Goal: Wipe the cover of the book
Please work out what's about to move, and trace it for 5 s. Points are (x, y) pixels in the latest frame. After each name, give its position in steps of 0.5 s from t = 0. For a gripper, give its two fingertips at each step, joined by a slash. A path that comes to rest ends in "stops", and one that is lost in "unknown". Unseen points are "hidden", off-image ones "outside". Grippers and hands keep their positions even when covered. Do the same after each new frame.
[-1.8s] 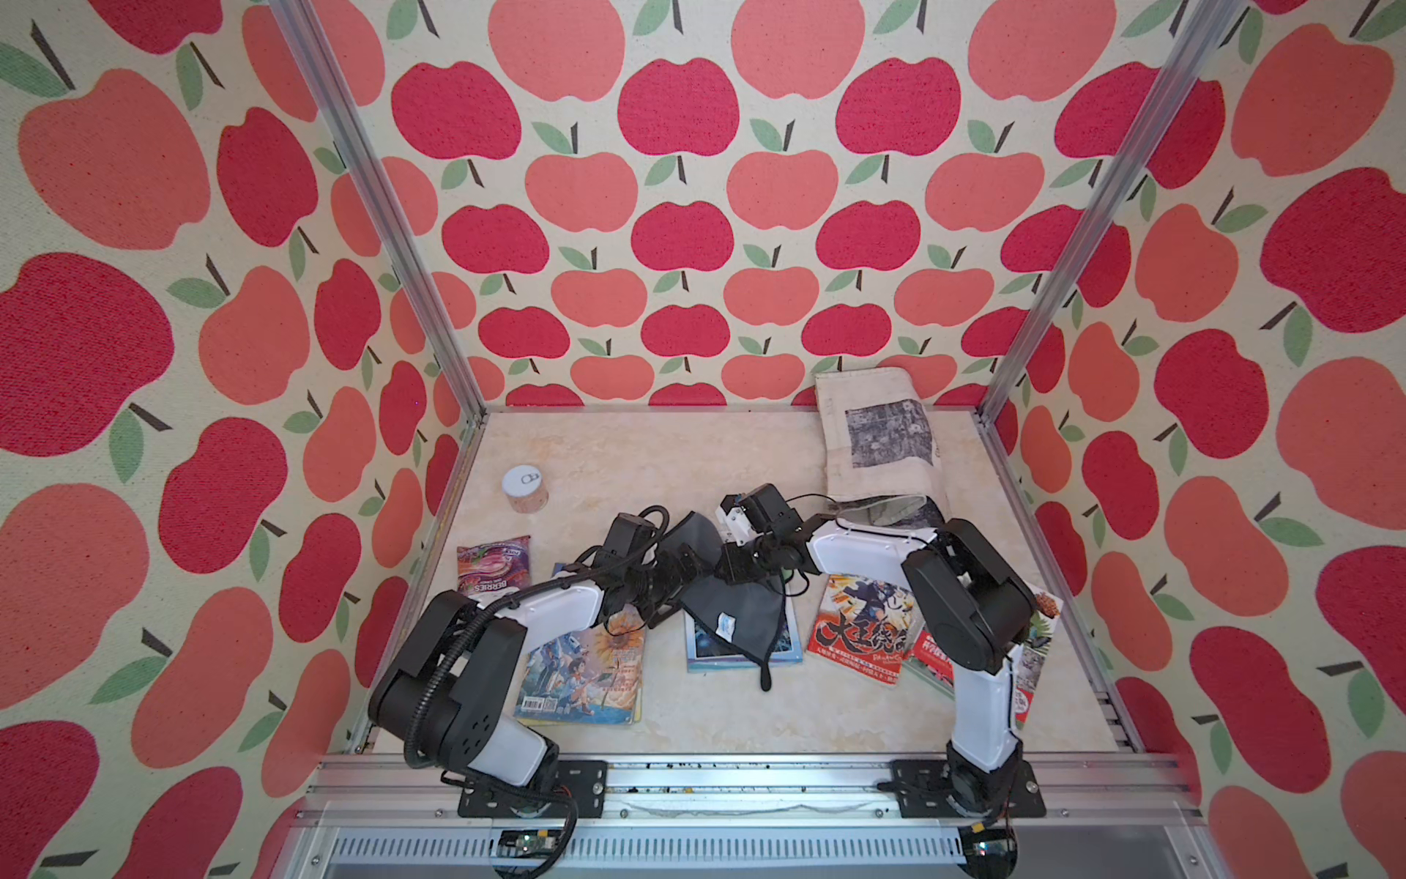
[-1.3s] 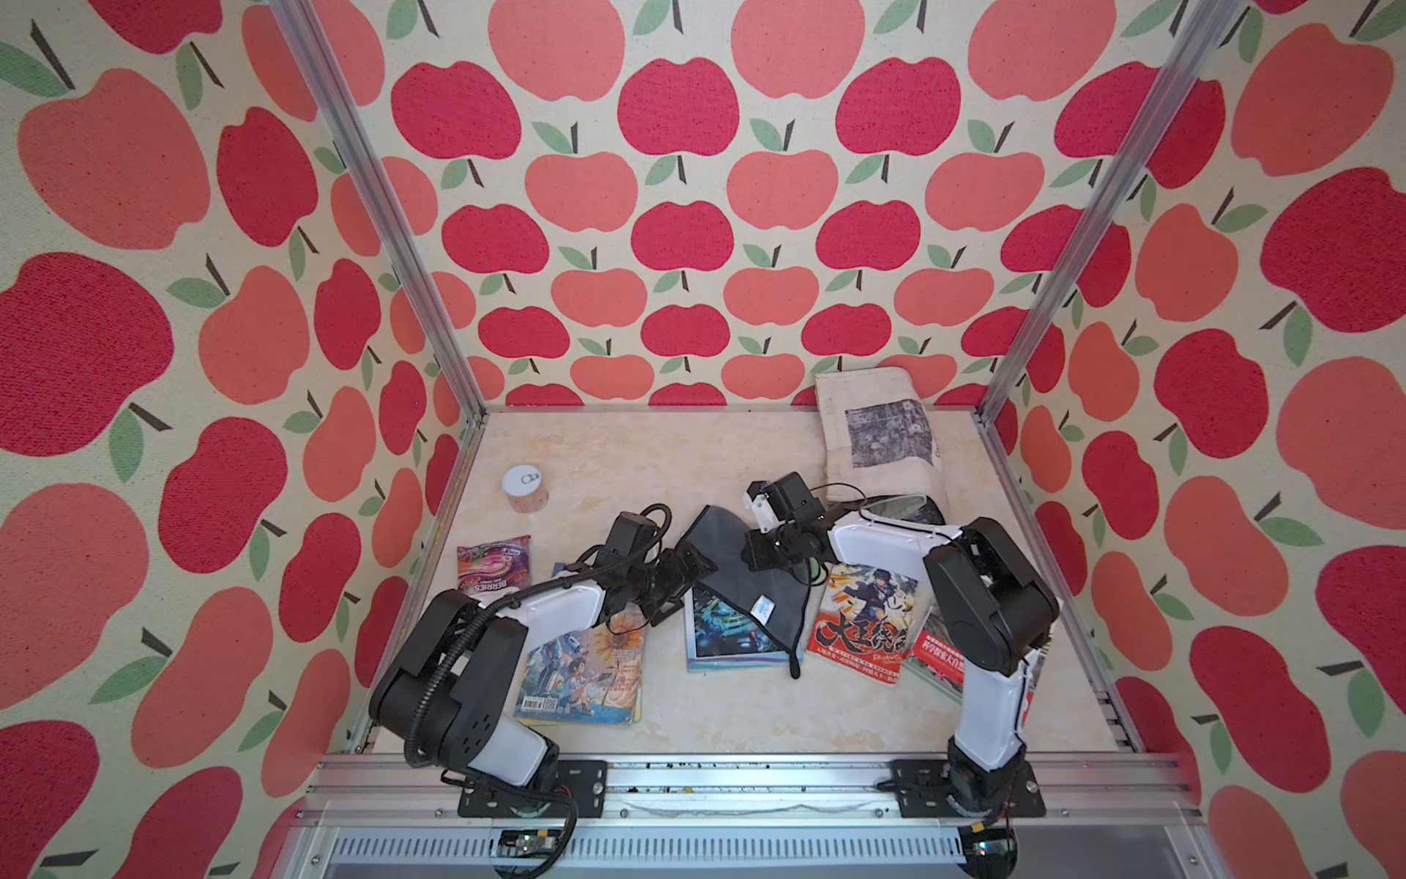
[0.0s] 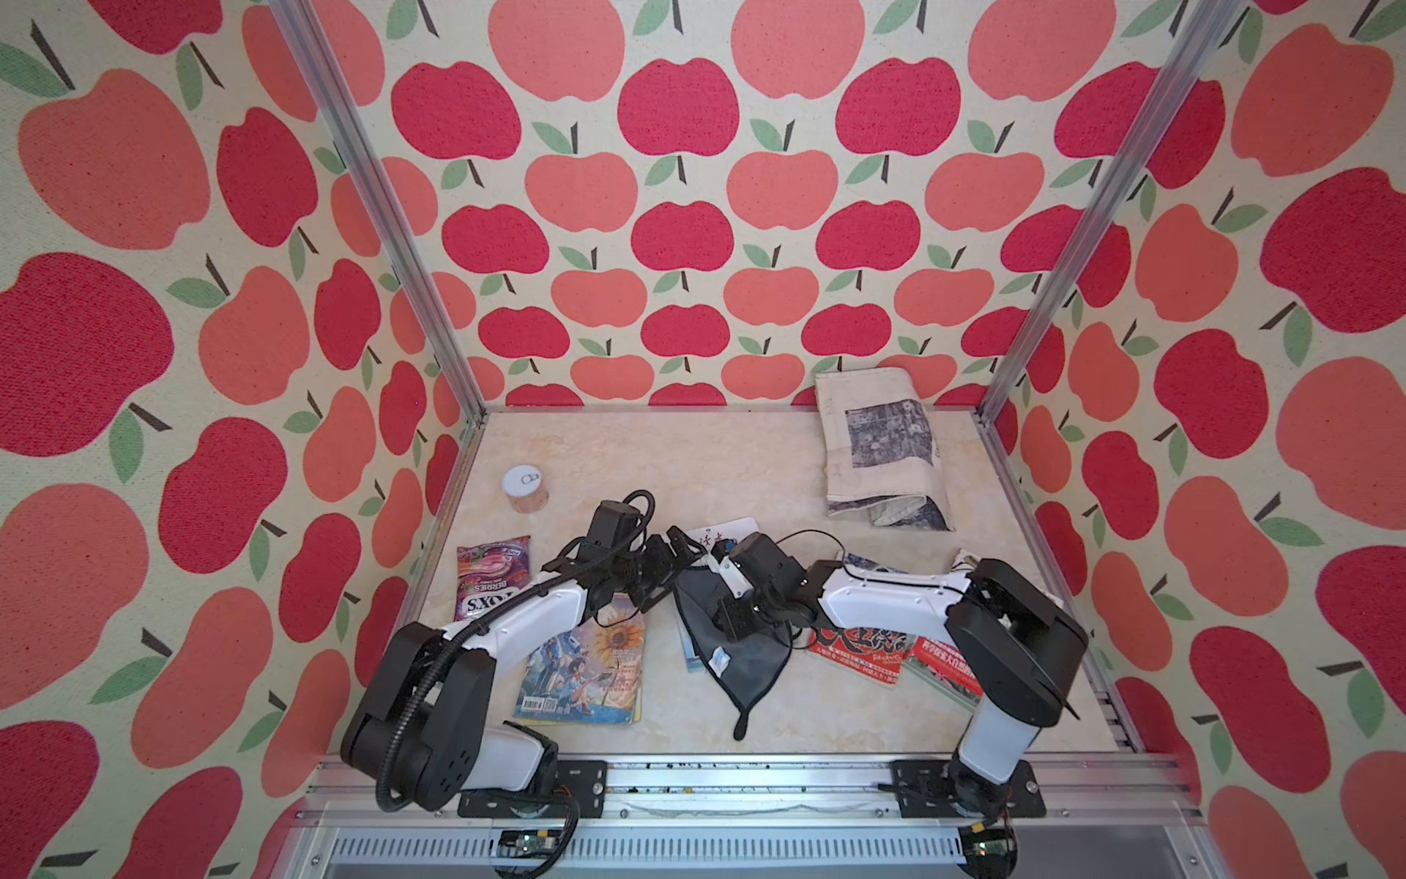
dark grey cloth: (736, 633) (696, 569) (735, 631) (732, 639) (749, 607) (828, 497) stops
white and blue galaxy magazine: (732, 593) (729, 591) (729, 591) (729, 591) (729, 591) (729, 591) (729, 591) (732, 574) (725, 552) (747, 532) (734, 508)
robot's left gripper: (672, 586)/(705, 550) (634, 562)/(666, 526) (633, 572)/(666, 534) (642, 574)/(675, 538) (657, 583)/(691, 548) (676, 623)/(717, 591) (679, 630)/(720, 599) (697, 612)/(733, 586) (711, 583)/(713, 582) (733, 560)/(734, 559) (747, 541)/(748, 540)
robot's right gripper: (714, 622)/(717, 621) (686, 552)/(689, 551) (716, 630)/(719, 629) (738, 611)/(741, 610) (730, 617)/(733, 616) (805, 463)/(841, 465) (779, 556)/(823, 553) (754, 574)/(781, 584) (760, 572)/(782, 586) (763, 547)/(778, 566) (754, 515)/(752, 535)

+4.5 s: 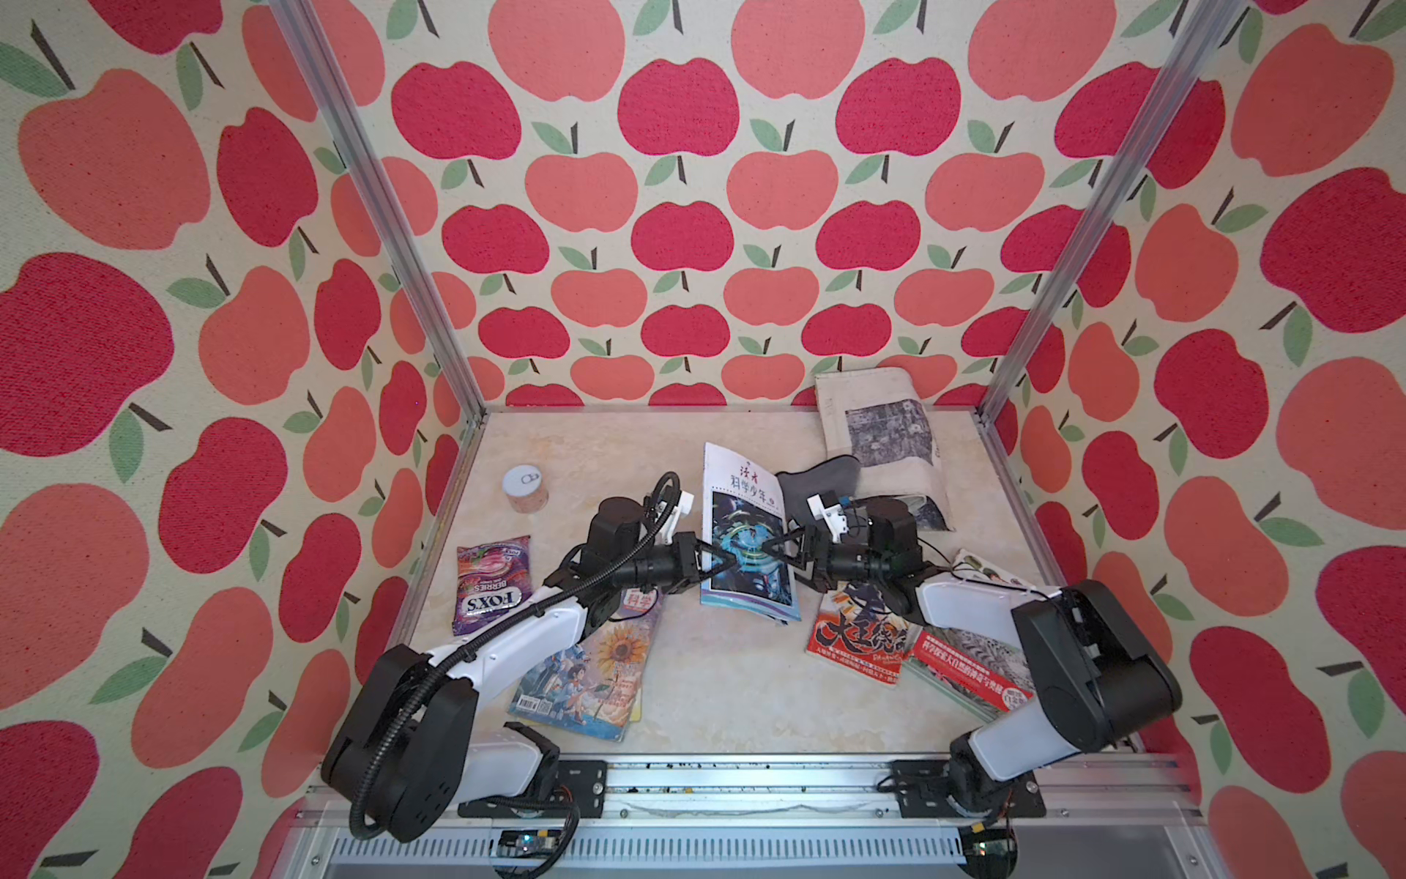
white and blue galaxy magazine: (747, 532) (734, 508) (732, 453) (711, 411) (745, 424) (749, 437) (760, 465) (764, 508) (739, 539) (663, 591) (598, 610)
robot's left gripper: (733, 560)/(735, 559) (747, 541)/(748, 540) (723, 501)/(723, 500) (699, 428)/(700, 425) (732, 430)/(732, 427) (730, 463)/(730, 461) (733, 494)/(733, 491) (730, 534)/(730, 532) (694, 554)/(709, 524) (553, 538)/(578, 498) (541, 541)/(562, 498)
robot's right gripper: (763, 547)/(778, 566) (754, 515)/(752, 534) (763, 476)/(752, 495) (771, 448)/(755, 476) (763, 455)/(745, 489) (779, 452)/(760, 486) (801, 442)/(782, 469) (796, 465)/(790, 478) (773, 504)/(773, 505) (674, 559)/(675, 560) (624, 587)/(626, 588)

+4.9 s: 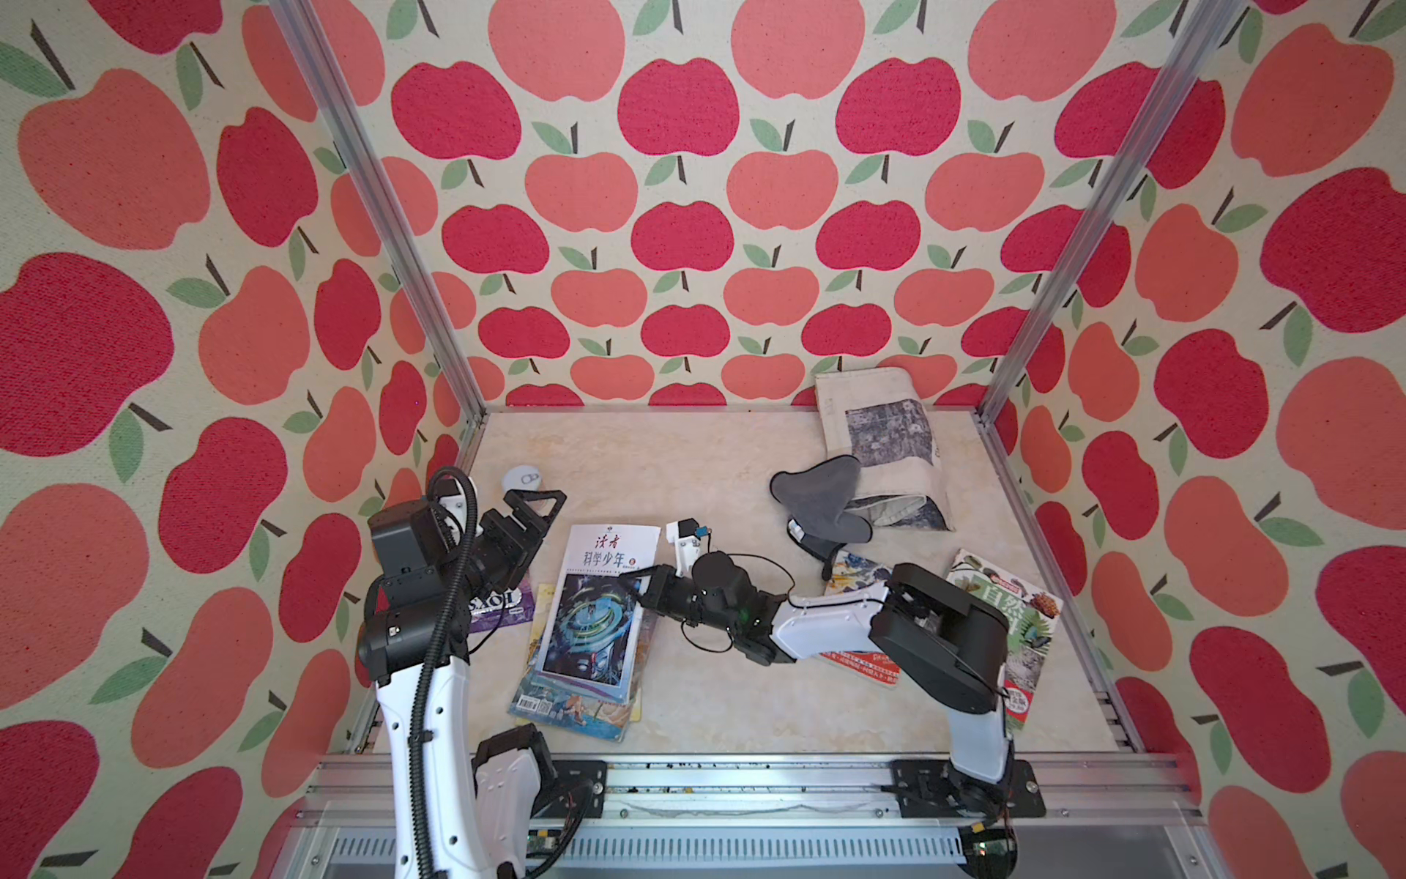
dark grey cloth: (819, 501) (819, 501) (819, 501) (819, 502) (819, 510) (877, 574) (873, 583) (855, 581) (841, 582) (827, 584) (798, 583)
red comic book: (868, 613) (868, 613) (868, 613) (868, 613) (868, 613) (868, 613) (859, 610) (841, 609) (819, 609) (797, 609) (774, 613)
robot's left gripper: (540, 537)/(562, 495) (557, 551)/(578, 510) (617, 548)/(651, 520) (684, 547)/(724, 539) (695, 561)/(734, 553) (720, 574)/(761, 566) (739, 574)/(779, 563) (736, 579)/(776, 568) (733, 575)/(774, 564) (731, 579)/(772, 567) (710, 580)/(748, 563)
robot's right gripper: (620, 577)/(621, 578) (609, 593)/(631, 607) (674, 585)/(722, 589) (797, 532)/(850, 519) (824, 508)/(826, 508) (917, 555)/(920, 556) (898, 608)/(901, 609) (832, 588)/(835, 589) (851, 567)/(853, 568) (870, 608)/(873, 609) (817, 607)/(820, 608)

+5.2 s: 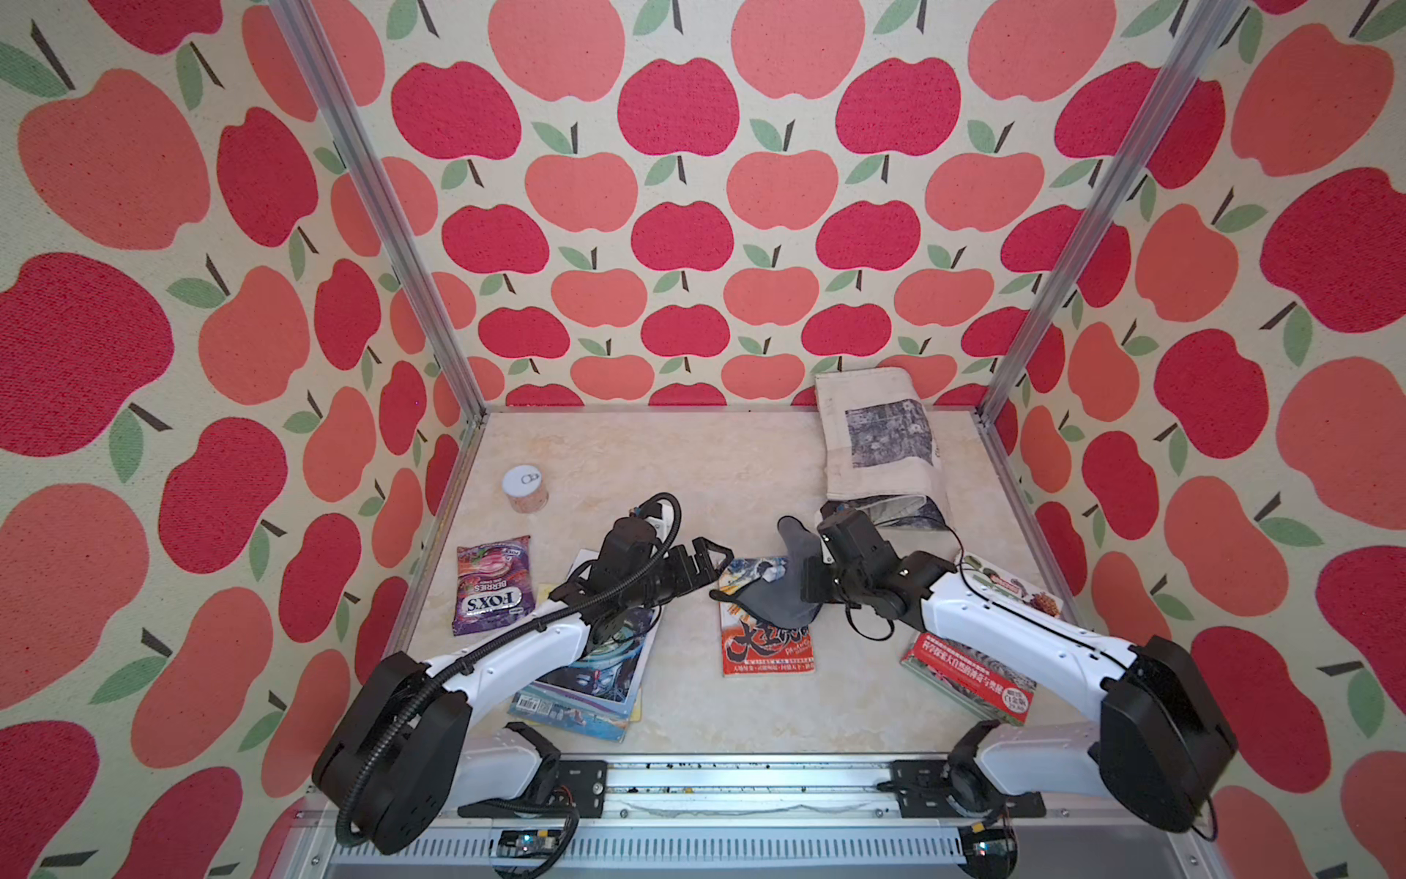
dark grey cloth: (782, 582) (743, 620) (760, 628) (760, 628) (751, 612) (741, 595) (740, 589) (751, 600) (756, 612) (760, 625) (764, 637)
robot's left gripper: (694, 572)/(730, 554) (655, 568)/(688, 545) (653, 573)/(686, 549) (657, 576)/(690, 552) (658, 575)/(692, 552) (661, 574)/(694, 551) (668, 581)/(703, 557) stops
robot's right gripper: (803, 578)/(805, 578) (764, 626)/(799, 614) (767, 612)/(805, 572) (770, 629)/(799, 581) (756, 625)/(759, 620) (733, 571)/(737, 569) (768, 580)/(773, 578) (764, 594)/(769, 592) (743, 584)/(747, 583) (782, 592)/(787, 591) (783, 630)/(788, 629)

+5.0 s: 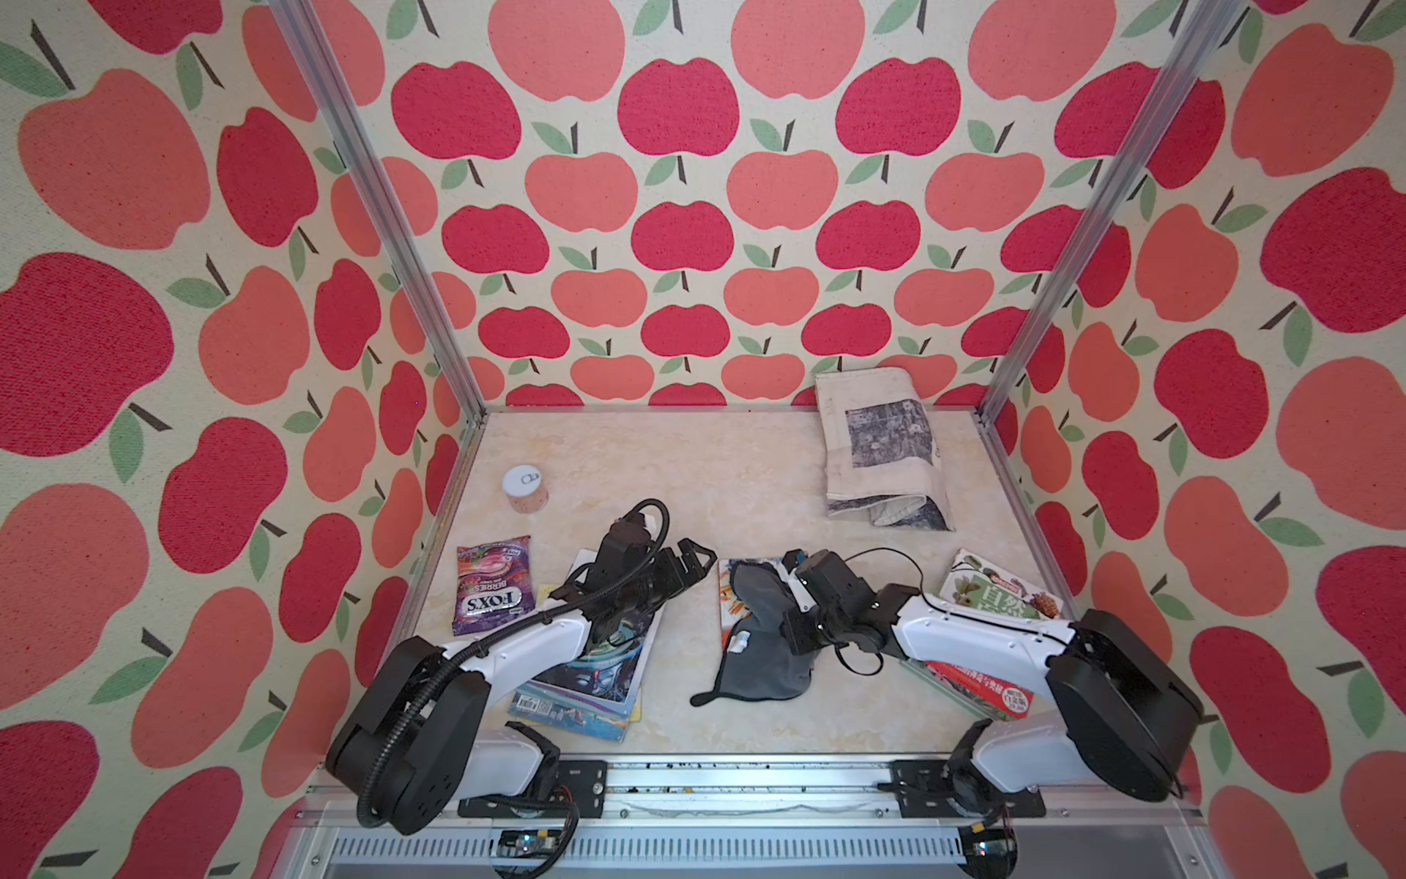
dark grey cloth: (764, 637) (777, 610) (790, 657) (765, 659) (752, 657) (722, 659) (725, 659) (750, 657) (754, 656) (743, 655) (732, 653)
red comic book: (764, 615) (764, 615) (764, 615) (743, 603) (736, 600) (736, 600) (736, 600) (736, 600) (739, 600) stops
robot's left gripper: (679, 581)/(714, 556) (679, 574)/(715, 550) (682, 579)/(719, 555) (684, 572)/(720, 549) (662, 569)/(697, 543) (644, 563)/(674, 533) (679, 588)/(714, 562) (698, 603)/(736, 578) (688, 611)/(726, 587) (708, 627)/(744, 602) (673, 600)/(705, 570)
robot's right gripper: (783, 630)/(788, 629) (789, 573)/(793, 573) (804, 650)/(809, 648) (780, 651)/(784, 648) (753, 631)/(757, 628) (703, 633)/(707, 630) (766, 654)/(770, 652) (775, 647)/(779, 645) (759, 640)/(763, 638) (753, 642)/(757, 640) (737, 642)/(741, 640)

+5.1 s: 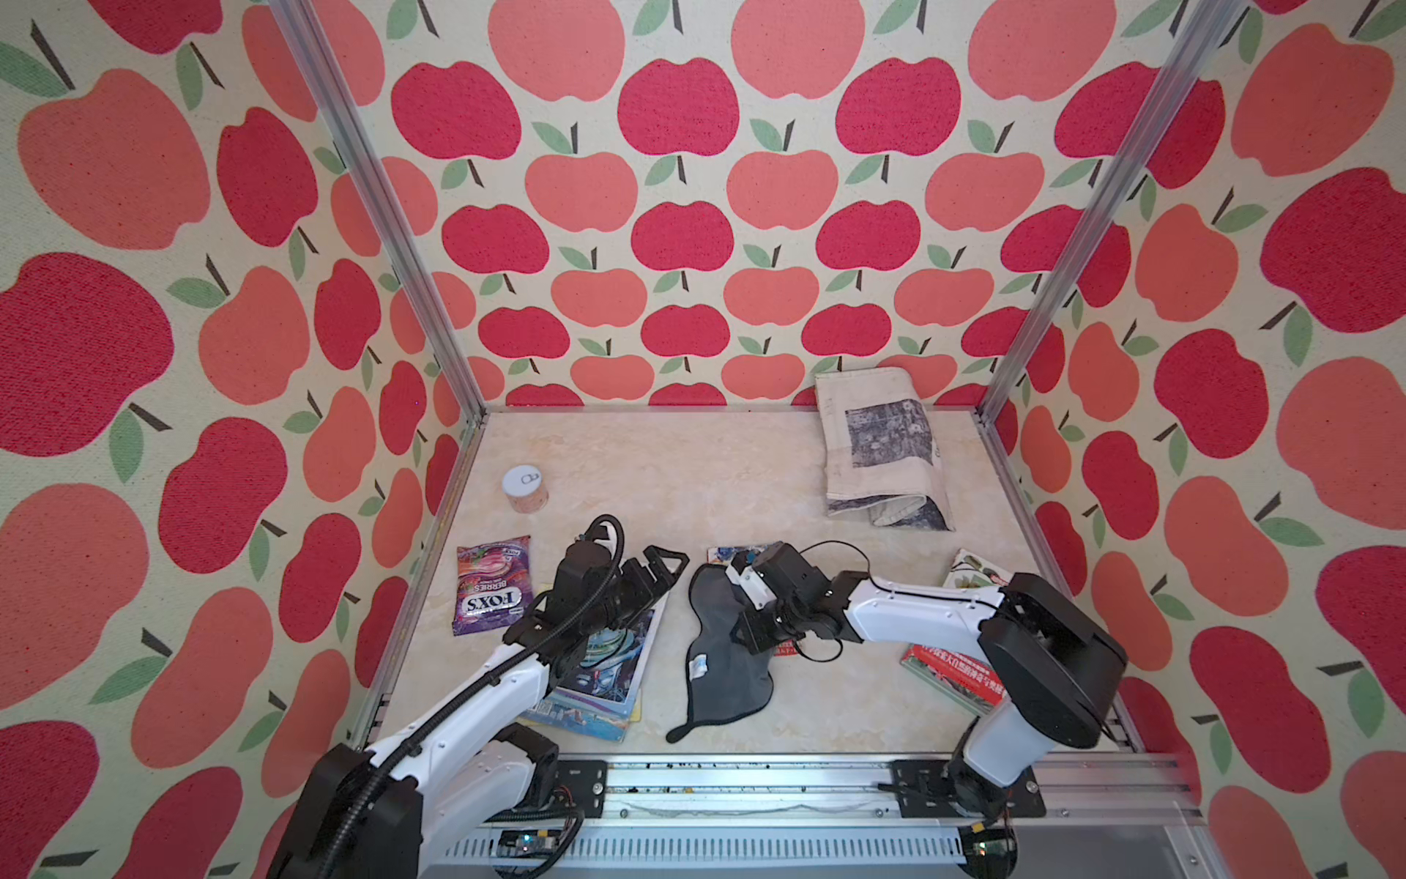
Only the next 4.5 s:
dark grey cloth: (729, 653) (714, 597) (717, 609) (725, 611) (738, 599) (748, 599) (757, 571) (780, 631) (830, 632) (866, 580)
robot's left gripper: (657, 590)/(687, 559) (627, 603)/(657, 572) (630, 609)/(661, 577) (635, 609)/(666, 577) (636, 608)/(667, 576) (649, 603)/(682, 572) (668, 598)/(703, 570) (679, 595)/(714, 567) (695, 591)/(731, 564) (701, 596)/(740, 570)
robot's right gripper: (732, 636)/(737, 635) (723, 566)/(727, 566) (715, 614)/(719, 613) (730, 598)/(734, 598) (750, 569)/(753, 570) (768, 638)/(771, 637) (766, 561)/(769, 562) (792, 615)/(796, 615) (855, 650)/(860, 651) (854, 542)/(889, 545)

